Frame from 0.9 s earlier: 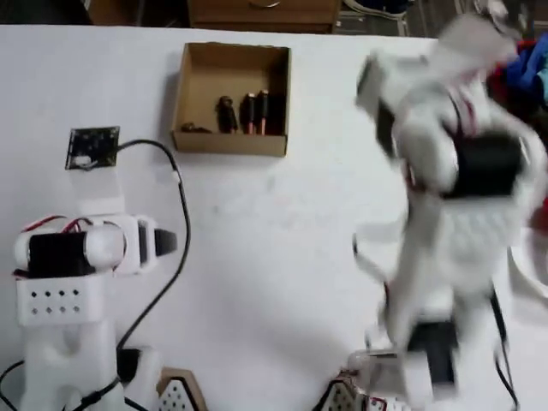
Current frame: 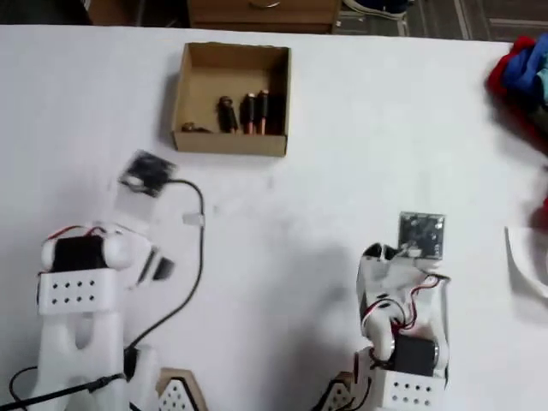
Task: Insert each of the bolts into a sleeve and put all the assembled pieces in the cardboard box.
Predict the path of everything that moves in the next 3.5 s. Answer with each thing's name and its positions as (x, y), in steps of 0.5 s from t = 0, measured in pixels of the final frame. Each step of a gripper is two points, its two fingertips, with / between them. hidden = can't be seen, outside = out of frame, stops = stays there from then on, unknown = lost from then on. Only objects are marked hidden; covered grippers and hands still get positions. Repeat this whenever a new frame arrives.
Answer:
left gripper: (171, 271)/(116, 248) (157, 274)/(120, 276) (172, 296)/(128, 291) (197, 290)/(141, 289) stops
right gripper: (370, 253)/(390, 257) (366, 274)/(390, 277) (375, 289)/(392, 289) (387, 293)/(402, 295) stops

